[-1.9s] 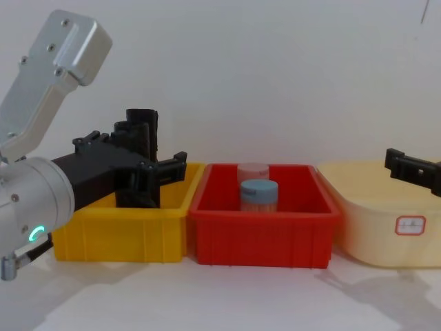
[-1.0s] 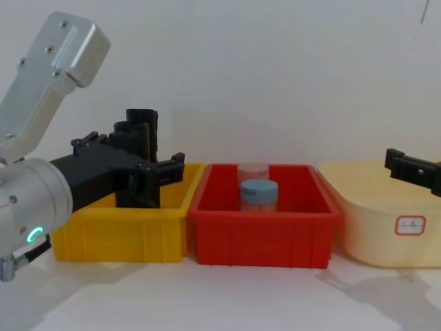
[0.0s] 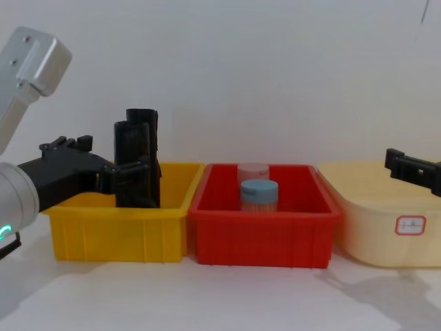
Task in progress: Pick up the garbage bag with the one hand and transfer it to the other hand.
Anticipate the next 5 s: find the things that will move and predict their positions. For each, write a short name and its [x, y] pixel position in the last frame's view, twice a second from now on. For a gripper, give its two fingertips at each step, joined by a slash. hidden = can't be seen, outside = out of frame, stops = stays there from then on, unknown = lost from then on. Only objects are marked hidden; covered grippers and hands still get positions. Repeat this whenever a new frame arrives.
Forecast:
black garbage bag roll: [133, 183] [133, 183] [133, 183] [133, 183] [132, 182] [133, 174] [144, 121] [173, 61] [218, 53] [241, 53] [249, 58]
robot's left gripper: [92, 139]/[146, 160] [91, 141]/[144, 159] [98, 136]/[149, 154] [108, 137]/[156, 154] [118, 142]/[156, 154] [127, 138]/[148, 144] [135, 82]/[154, 87] outside outside outside [240, 2]/[257, 0]
robot's right gripper: [387, 158]/outside [387, 158]/outside [387, 158]/outside [387, 158]/outside [387, 158]/outside [387, 158]/outside [387, 158]/outside [387, 158]/outside [387, 158]/outside [387, 158]/outside [371, 148]/[432, 132]

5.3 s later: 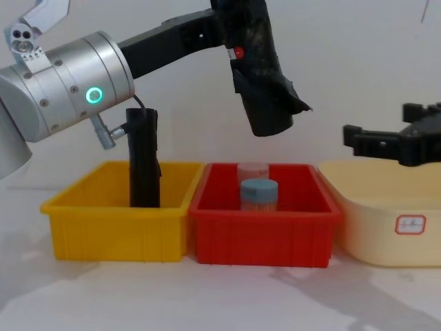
black garbage bag roll: [254, 61] [255, 61] [256, 61] [256, 61] [256, 61] [257, 60] [259, 59] [261, 58] [302, 62] [353, 68] [394, 107]
robot's left gripper: [241, 4]/[259, 2] [242, 4]/[260, 2] [243, 4]/[260, 2] [243, 4]/[260, 2] [243, 4]/[260, 2] [243, 4]/[260, 2] [243, 4]/[260, 2] [242, 4]/[261, 2] [234, 5]/[272, 0] [229, 6]/[277, 0] [229, 6]/[277, 0]
robot's right gripper: [343, 135]/[399, 111] [306, 126]/[357, 97] [289, 116]/[338, 87] [271, 111]/[318, 82] [248, 110]/[294, 81] [230, 105]/[274, 76] [231, 95]/[267, 74] [239, 87]/[266, 72] [251, 79]/[278, 65] [314, 83]/[340, 70] [399, 121]/[424, 107]

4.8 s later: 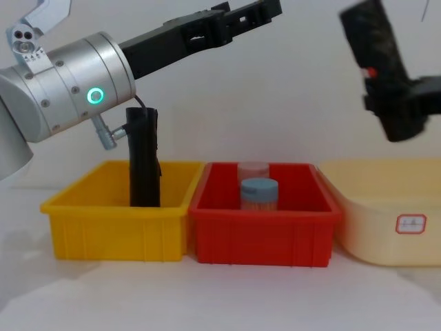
black garbage bag roll: [383, 71] [411, 160] [418, 197] [412, 199] [408, 201] stops
robot's left gripper: [229, 6]/[277, 0] [229, 6]/[277, 0] [222, 7]/[269, 3] [170, 24]/[217, 27] [123, 58]/[169, 66] [108, 69]/[155, 78] [104, 72]/[150, 82] stops
robot's right gripper: [367, 103]/[393, 90] [436, 151]/outside outside [390, 112]/[433, 88] [306, 130]/[344, 106] [249, 156]/[286, 134] [234, 163]/[269, 142] [235, 177]/[268, 159] [241, 185]/[273, 167] [242, 193]/[274, 174] [246, 191]/[270, 176]

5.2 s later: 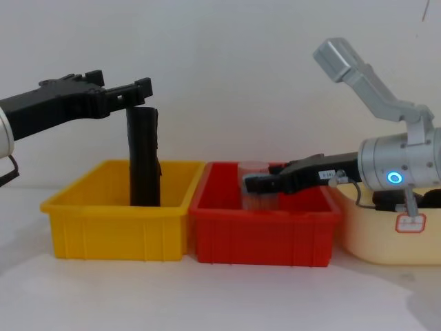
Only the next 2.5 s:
toothpick jar with blue lid: [260, 203] [283, 161] [318, 103] [390, 121] [403, 194] [367, 202]
robot's right gripper: [247, 185]/[268, 173] [257, 143]/[280, 134] [309, 79]/[334, 70] [381, 98]/[408, 88] [390, 152]/[418, 139] [385, 145]/[425, 128]

